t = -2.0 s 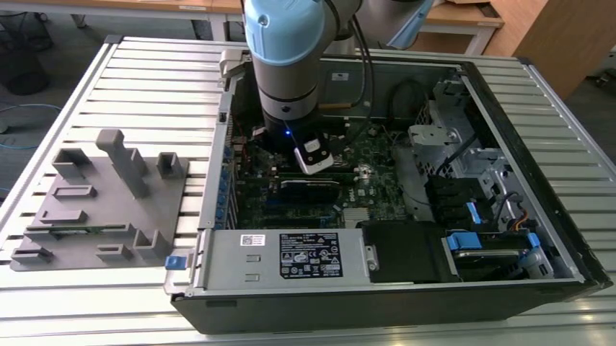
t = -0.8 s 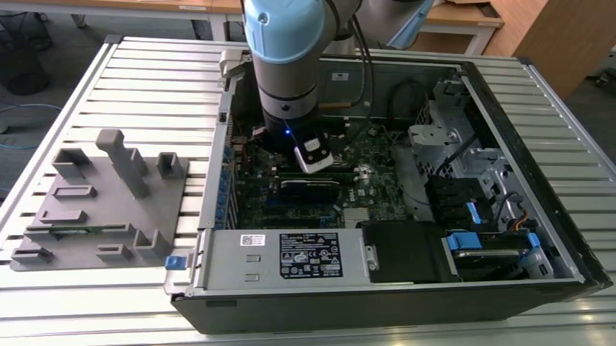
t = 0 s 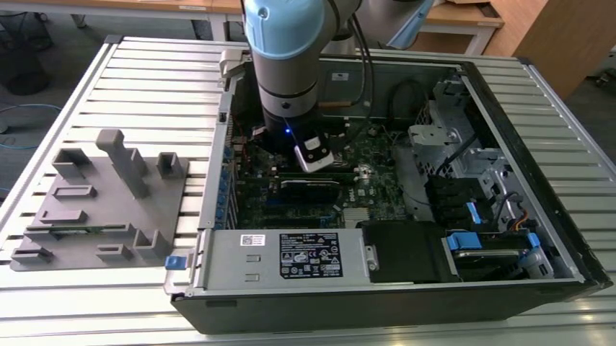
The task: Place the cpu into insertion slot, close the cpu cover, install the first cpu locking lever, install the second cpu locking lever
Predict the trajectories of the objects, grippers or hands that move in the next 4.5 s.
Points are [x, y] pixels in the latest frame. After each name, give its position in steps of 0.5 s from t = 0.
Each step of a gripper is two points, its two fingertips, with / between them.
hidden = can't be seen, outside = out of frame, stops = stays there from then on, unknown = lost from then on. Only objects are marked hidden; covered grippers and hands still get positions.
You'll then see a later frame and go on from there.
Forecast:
gripper: [295, 171]/[295, 171] [295, 170]/[295, 170] [295, 168]/[295, 168] [296, 164]/[295, 164] [296, 160]/[296, 160] [298, 159]/[298, 159] [305, 159]/[305, 159] [315, 158]/[314, 158] [320, 156]/[319, 156] [321, 152]/[321, 152]

